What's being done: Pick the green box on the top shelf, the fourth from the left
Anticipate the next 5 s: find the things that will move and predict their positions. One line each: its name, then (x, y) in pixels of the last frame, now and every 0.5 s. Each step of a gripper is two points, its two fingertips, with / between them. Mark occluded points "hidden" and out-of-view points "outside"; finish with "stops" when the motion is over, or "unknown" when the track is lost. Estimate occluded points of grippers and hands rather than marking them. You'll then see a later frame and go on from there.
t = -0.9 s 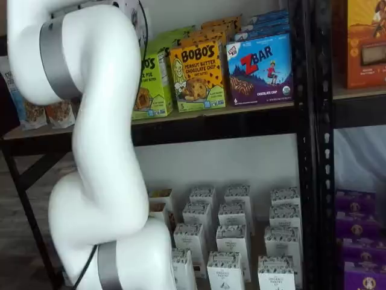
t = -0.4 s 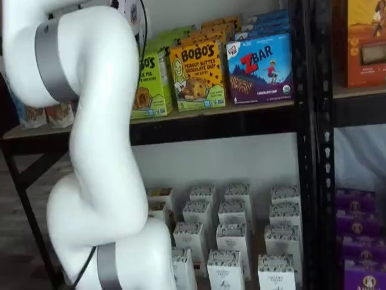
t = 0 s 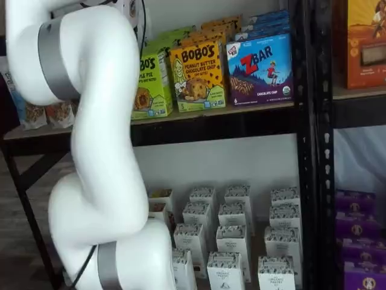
robot gripper: (123, 47)/(129, 42) (130, 43)/(136, 39) (138, 48)/(144, 43) (140, 58)/(146, 51) (142, 67)/(148, 59) (142, 72)/(147, 64) (141, 77)/(145, 68) stops

